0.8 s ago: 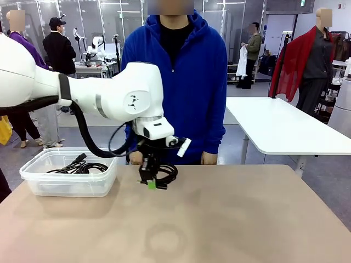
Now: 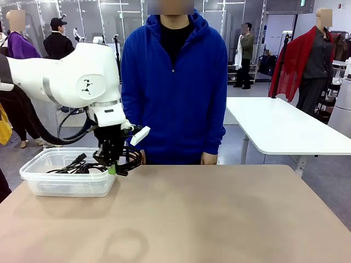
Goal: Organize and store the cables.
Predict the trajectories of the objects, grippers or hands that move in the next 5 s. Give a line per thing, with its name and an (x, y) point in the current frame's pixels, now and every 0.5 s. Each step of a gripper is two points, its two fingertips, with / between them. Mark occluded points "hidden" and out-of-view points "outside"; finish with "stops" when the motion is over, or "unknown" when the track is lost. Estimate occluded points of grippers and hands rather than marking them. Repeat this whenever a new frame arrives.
coiled black cable: (124, 161) (112, 152) (106, 148) (100, 146) (97, 150) (96, 158) (95, 163) (94, 167) stops
robot's left gripper: (113, 172)/(115, 170) (101, 164)/(103, 162) (97, 160)/(99, 158) (93, 157)/(95, 155) (92, 159)/(93, 157) (91, 166)/(92, 164) (92, 172)/(93, 170) (90, 174)/(92, 168) (88, 173)/(92, 163) (87, 171)/(90, 159) (87, 171)/(91, 160)

